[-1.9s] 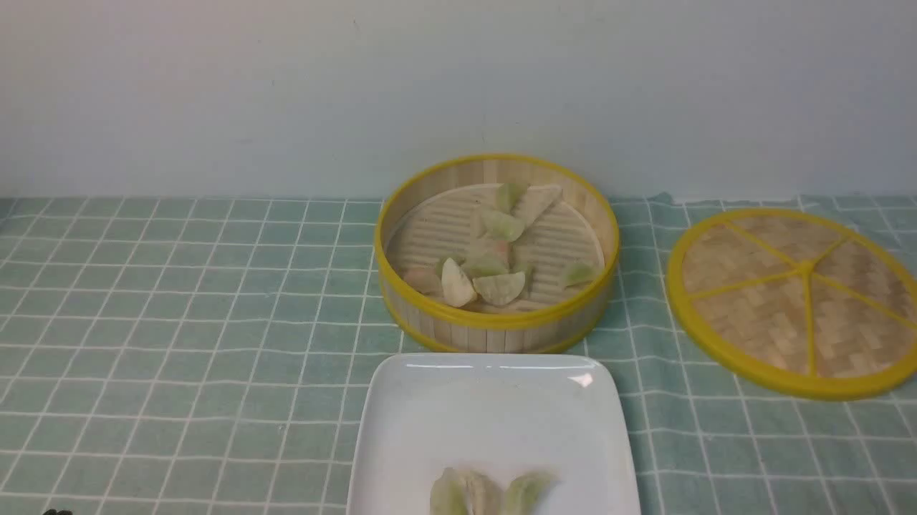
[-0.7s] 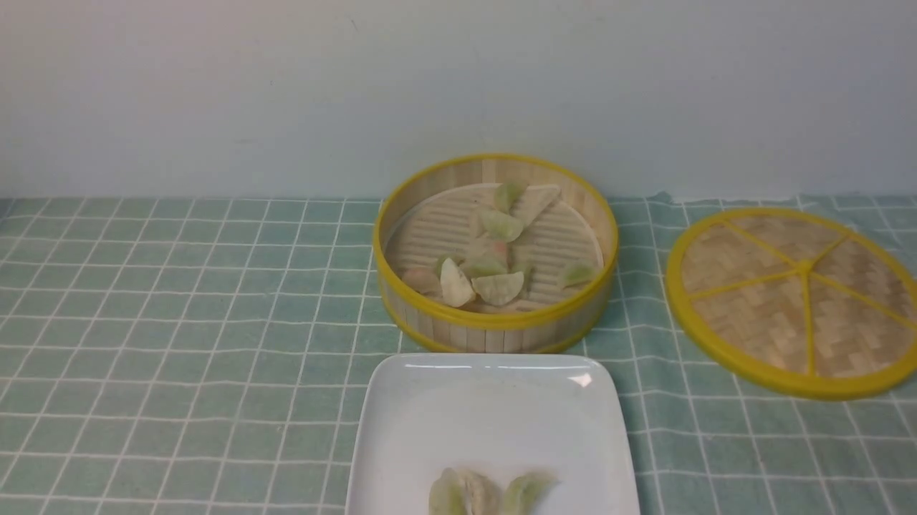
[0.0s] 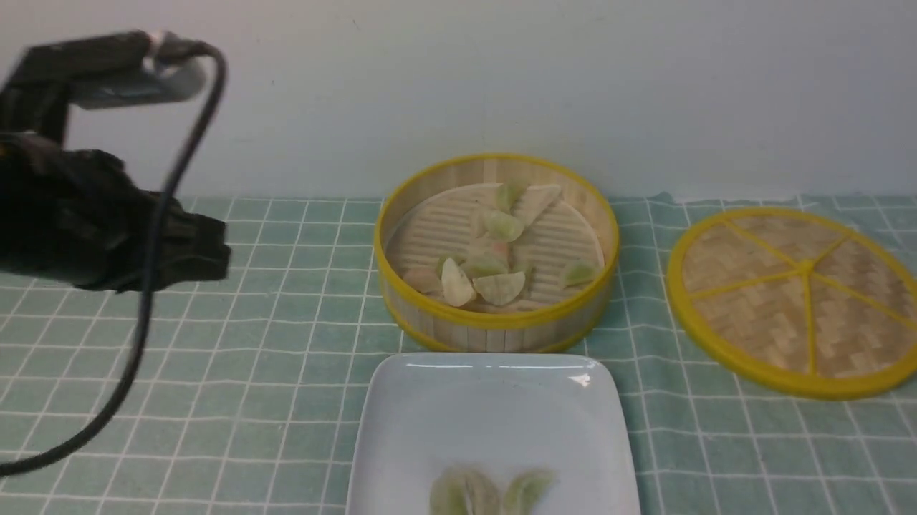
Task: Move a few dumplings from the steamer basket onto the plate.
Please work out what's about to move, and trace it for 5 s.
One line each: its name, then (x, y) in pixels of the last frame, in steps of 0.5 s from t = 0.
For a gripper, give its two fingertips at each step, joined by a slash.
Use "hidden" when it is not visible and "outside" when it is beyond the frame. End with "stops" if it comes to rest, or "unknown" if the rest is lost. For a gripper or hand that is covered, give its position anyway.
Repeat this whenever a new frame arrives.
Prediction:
pale white dumpling: (457, 283) (457, 283) (457, 283) (457, 285) (457, 286) (454, 248) (444, 282) (462, 429) (447, 436) (431, 443) (431, 443)
robot's left gripper: (216, 257)/(216, 257) (382, 211)/(382, 211) (443, 239)/(481, 259) (447, 264)/(489, 284) (463, 269)/(473, 274) (459, 223)/(471, 228) (456, 243)/(467, 248) (472, 389)/(481, 394) (417, 292)/(421, 294) (244, 353)/(244, 353) (203, 372)/(203, 372)
robot's right gripper: outside outside outside outside (909, 337)/(909, 337) (909, 333)/(909, 333) (910, 326)/(910, 326) (907, 320)/(907, 320) (751, 207)/(751, 206) (537, 244)/(561, 229) (482, 298)/(509, 269)

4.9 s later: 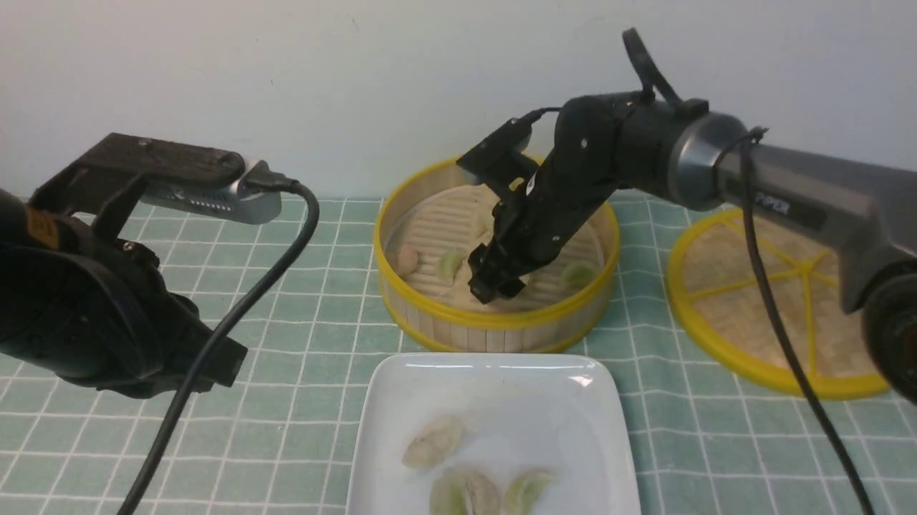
pale white dumpling: (496, 288) (496, 292) (521, 231) (538, 370) (545, 438) (557, 443) stops
robot's left gripper: (211, 372)/(211, 372) (196, 369)/(196, 369) (195, 372)/(195, 372) (195, 371)/(195, 371) (198, 362)/(198, 362) (218, 307)/(218, 307) (247, 260)/(247, 260) (175, 299)/(175, 299) (126, 424)/(126, 424) (38, 435)/(38, 435) outside
robot's right gripper: (480, 291)/(509, 264) (492, 285)/(500, 275) (529, 217)/(540, 206) (554, 380)/(567, 371) (529, 373)/(563, 355) (847, 142)/(847, 142) outside outside stops

